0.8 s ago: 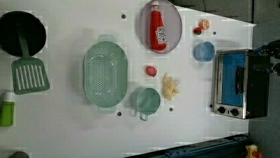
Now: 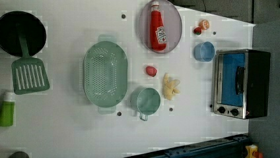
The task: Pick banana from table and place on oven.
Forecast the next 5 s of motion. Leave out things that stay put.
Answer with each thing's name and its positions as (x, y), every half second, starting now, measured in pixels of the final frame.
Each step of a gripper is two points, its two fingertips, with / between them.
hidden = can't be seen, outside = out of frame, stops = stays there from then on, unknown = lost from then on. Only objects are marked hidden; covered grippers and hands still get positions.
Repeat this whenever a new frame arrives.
peeled toy banana: (171, 87) (171, 87) (171, 87) (171, 87) (171, 87) (174, 86) (191, 83) (245, 85) (273, 91) (271, 92) (274, 91)
black robot gripper: outside (220, 74)/(232, 91) (192, 79)/(203, 93) (171, 82)/(183, 93) (165, 85)/(176, 92) (168, 85)/(177, 91) (185, 82)/(194, 88) (241, 83)/(249, 89) (270, 89)/(276, 93) (267, 90)/(275, 96) (269, 90)/(277, 96)

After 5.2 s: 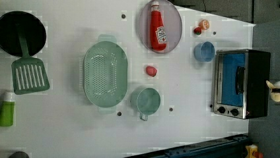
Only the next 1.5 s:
peeled toy banana: (276, 92) (271, 82) (260, 80) (260, 79)
black robot gripper: (272, 90)/(279, 96) (275, 81)/(279, 90) (275, 79)/(279, 93) outside

